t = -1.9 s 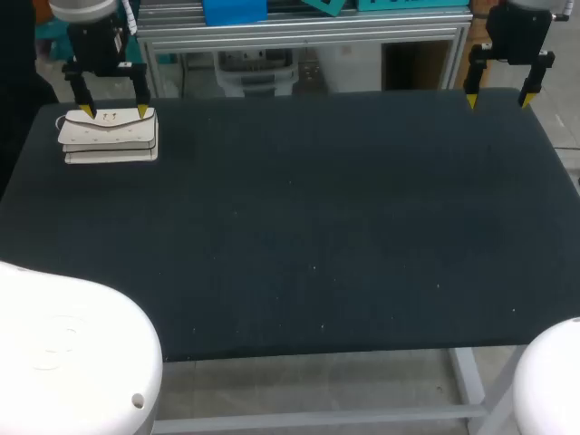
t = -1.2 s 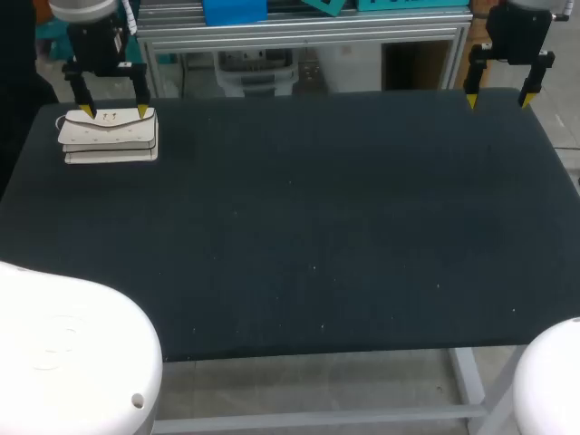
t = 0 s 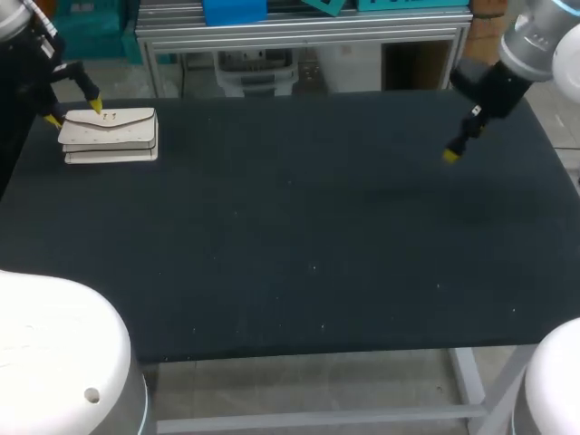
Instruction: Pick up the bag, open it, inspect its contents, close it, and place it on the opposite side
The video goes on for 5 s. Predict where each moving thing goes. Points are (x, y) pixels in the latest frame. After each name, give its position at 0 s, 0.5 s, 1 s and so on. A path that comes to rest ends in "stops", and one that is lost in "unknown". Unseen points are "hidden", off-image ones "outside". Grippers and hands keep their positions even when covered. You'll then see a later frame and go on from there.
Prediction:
white flap handbag: (109, 136) (109, 136) (109, 136) (109, 136) (115, 138) (141, 150) (170, 159) (190, 169) (214, 178) (241, 187) (277, 194)
robot's left gripper: (77, 112) (69, 114) (55, 121) (63, 125) (69, 131) (98, 140) (126, 148) (129, 150) (170, 169) (197, 180) (233, 191)
robot's right gripper: (462, 142) (441, 148) (421, 171) (407, 179) (401, 185) stops

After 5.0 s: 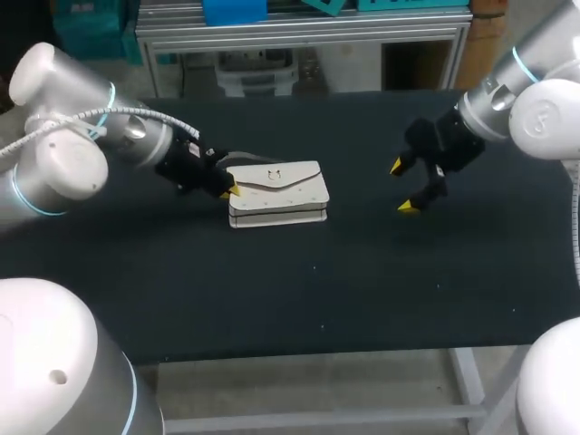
white flap handbag: (277, 194) (294, 198) (304, 201) stops
robot's left gripper: (233, 191) (250, 196) (261, 197) (261, 195) (237, 180) (226, 174) (225, 176) (227, 172) (245, 171) (246, 170) (261, 176)
robot's right gripper: (402, 187) (402, 187) (402, 187) (402, 187) (402, 187) (400, 185) (389, 189) (381, 192) (352, 201) (350, 213) (348, 211)

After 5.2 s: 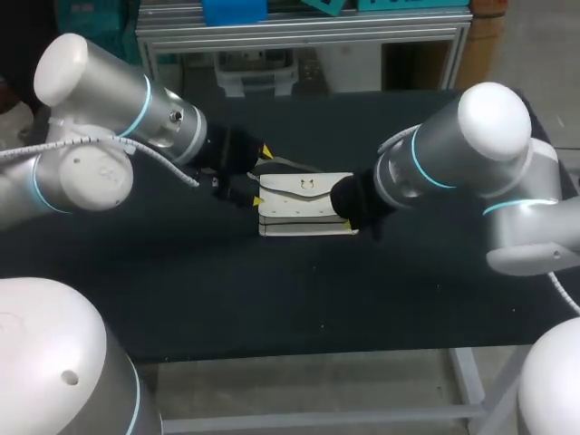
robot's left gripper: (261, 177) (262, 179) (264, 179) (271, 183) (277, 184) (283, 193) (289, 191) (288, 168) (282, 164) (284, 175) (291, 168)

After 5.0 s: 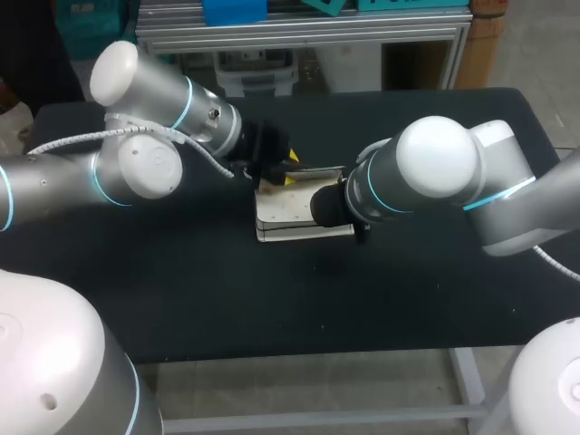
white flap handbag: (304, 203) (304, 199) (303, 197) (299, 189) (300, 183) (299, 180) (303, 183) (308, 181) (306, 173) stops
robot's left gripper: (291, 168) (289, 163) (290, 160) (289, 149) (288, 137) (283, 134) (292, 136) (291, 132) (291, 125) (290, 120) (291, 126)
robot's right gripper: (339, 211) (339, 211) (338, 211) (336, 203) (341, 185) (344, 173) (338, 165) (330, 153) (334, 153) (330, 165) (331, 155)

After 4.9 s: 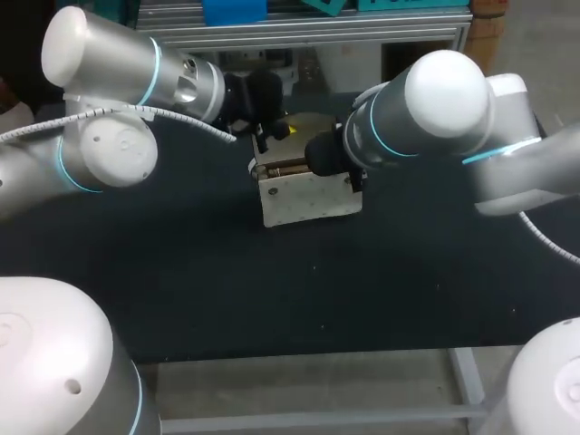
robot's right gripper: (333, 160) (331, 151) (331, 161) (327, 166) (322, 168) (323, 174) (324, 179) (324, 179) (324, 179) (324, 179) (322, 170)

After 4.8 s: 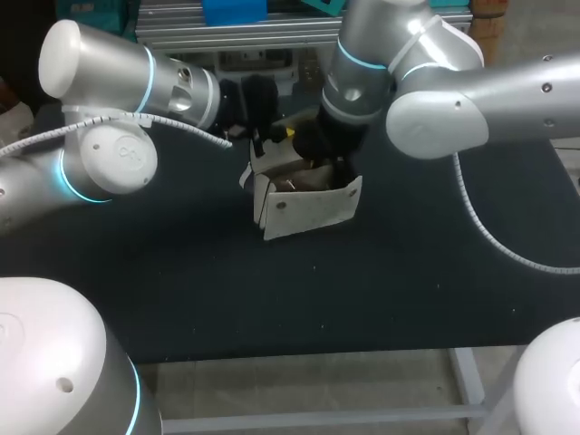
white flap handbag: (304, 176) (312, 175) (314, 180) (310, 185) (312, 187) (311, 192) (309, 196) (310, 199) stops
robot's left gripper: (290, 129) (293, 130) (299, 134) (292, 138) (299, 144) (298, 154) (295, 161) (297, 164) stops
robot's right gripper: (322, 175) (323, 163) (330, 157) (338, 163) (345, 186) (345, 206) (347, 219) (354, 217) (346, 215) (345, 221) (348, 219)

